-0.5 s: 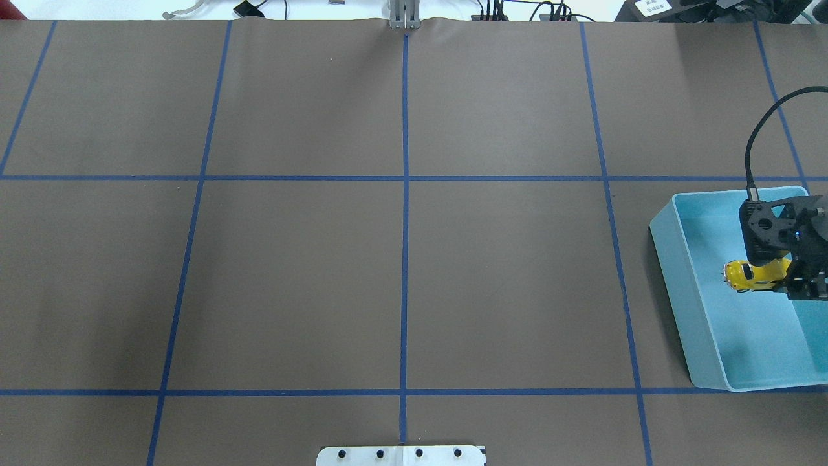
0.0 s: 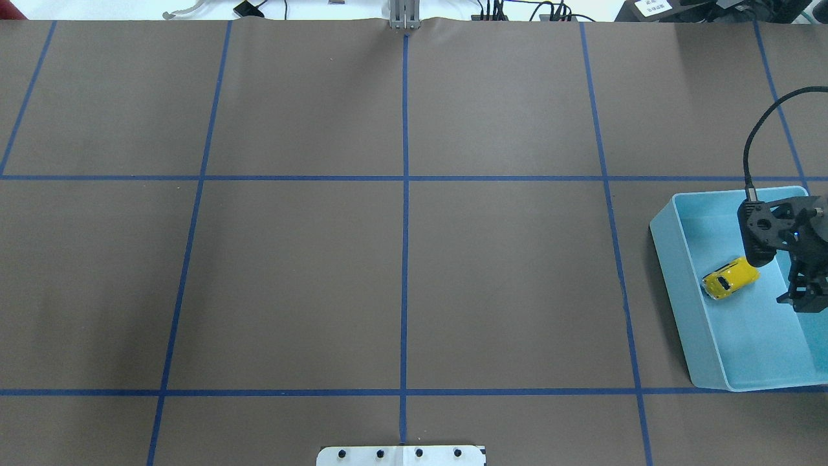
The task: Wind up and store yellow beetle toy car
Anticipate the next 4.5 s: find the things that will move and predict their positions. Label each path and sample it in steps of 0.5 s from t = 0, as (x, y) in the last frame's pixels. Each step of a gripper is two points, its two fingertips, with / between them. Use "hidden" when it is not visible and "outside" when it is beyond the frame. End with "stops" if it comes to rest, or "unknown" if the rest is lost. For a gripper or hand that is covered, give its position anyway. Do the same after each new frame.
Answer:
robot's right gripper: (780, 296)/(768, 243) (782, 283)/(777, 230) (819, 231)/outside outside outside outside outside stops

